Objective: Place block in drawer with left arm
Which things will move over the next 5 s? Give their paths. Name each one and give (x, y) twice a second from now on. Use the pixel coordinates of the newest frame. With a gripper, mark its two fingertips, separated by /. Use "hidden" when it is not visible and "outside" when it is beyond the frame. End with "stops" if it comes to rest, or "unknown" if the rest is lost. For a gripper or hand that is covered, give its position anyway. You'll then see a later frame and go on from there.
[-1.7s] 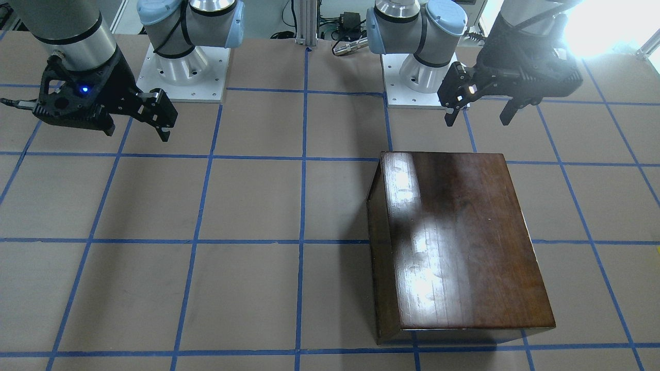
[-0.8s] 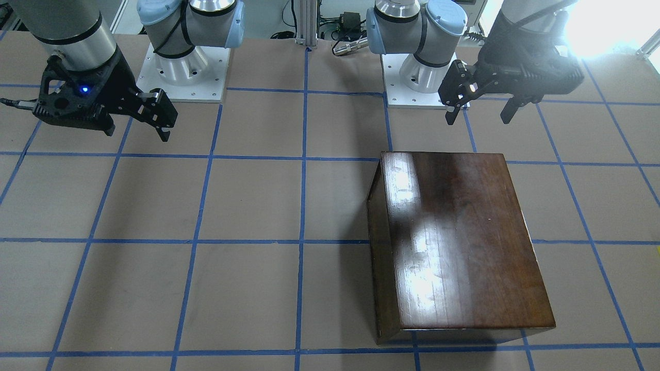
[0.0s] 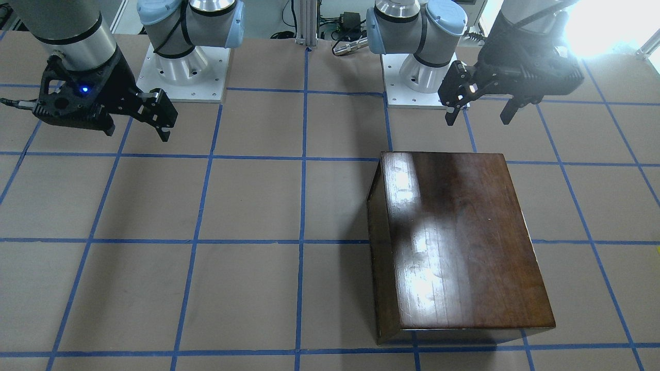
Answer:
robot's left gripper: (500, 122)/(449, 123) (500, 123)/(450, 124) (506, 130)/(456, 131) (543, 163)/(493, 162) (591, 198)/(542, 197) (630, 212)/(580, 216) (630, 232)/(582, 232) (635, 236)/(592, 238) (610, 233)/(579, 234) (576, 233)/(553, 232) (571, 246)/(546, 240)

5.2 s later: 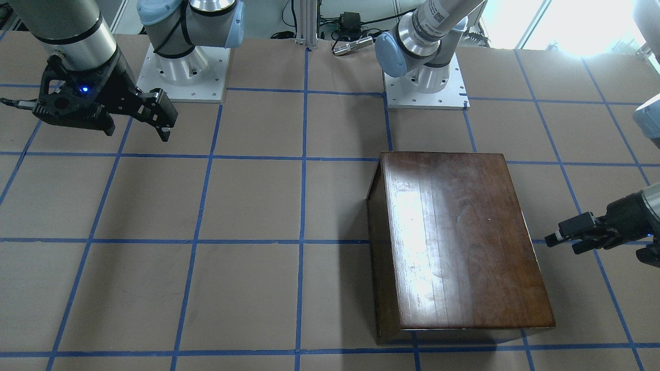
light wooden drawer with dark front: hidden hidden hidden hidden hidden hidden (471, 244) (478, 244) (486, 244) (494, 244) (500, 244)
robot's left gripper: (571, 250)/(546, 243) (557, 256)/(531, 247) (551, 255)/(525, 245) (545, 256)/(519, 247) (542, 258)/(517, 249) (543, 259)/(517, 250) (544, 258)/(521, 250) (553, 256)/(529, 248) (562, 254)/(536, 246) (570, 251)/(545, 245) (577, 250)/(553, 245)

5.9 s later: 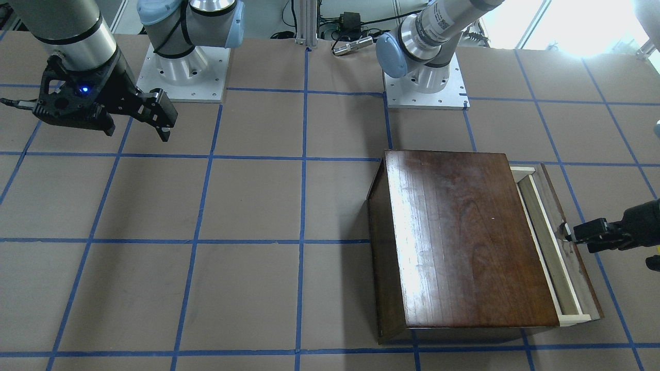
light wooden drawer with dark front: (509, 244) (515, 244) (520, 244) (524, 244) (528, 244) stops
robot's left gripper: (587, 249)/(562, 243) (592, 246)/(567, 241) (597, 243)/(571, 239) (603, 241)/(576, 236) (609, 240)/(581, 236) (615, 238)/(586, 233) (635, 235)/(602, 231) outside/(634, 237) outside/(657, 246) outside outside

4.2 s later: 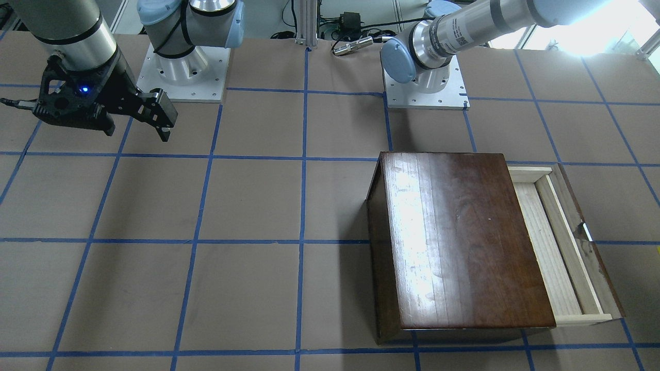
yellow block: (659, 251) (659, 251) (659, 251) (659, 251) (659, 251) hidden hidden hidden hidden (639, 219) (604, 222)
robot's left gripper: outside outside outside outside outside outside outside outside outside (659, 230)/(633, 228) (604, 236)/(579, 234)

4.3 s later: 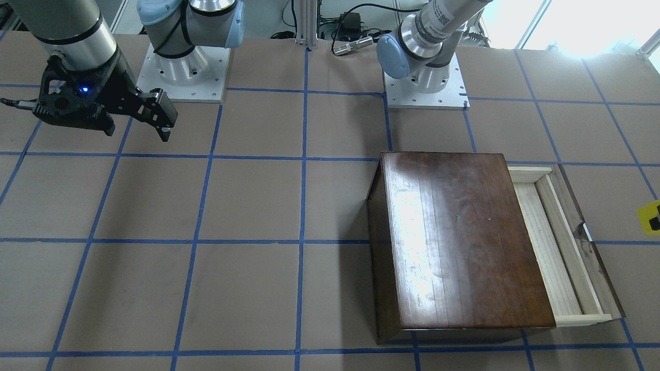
yellow block: (651, 217) (616, 221) (580, 225) (545, 229) (541, 234) stops
robot's left gripper: outside/(653, 227) (620, 233)/(595, 231) (579, 238)/(555, 237) (558, 239)/(535, 238) (548, 246)/(526, 246) (570, 237)/(530, 237) (591, 196)/(546, 195) (596, 147)/(547, 145) (569, 134)/(520, 133) (516, 141)/(466, 143) (489, 145)/(439, 146)

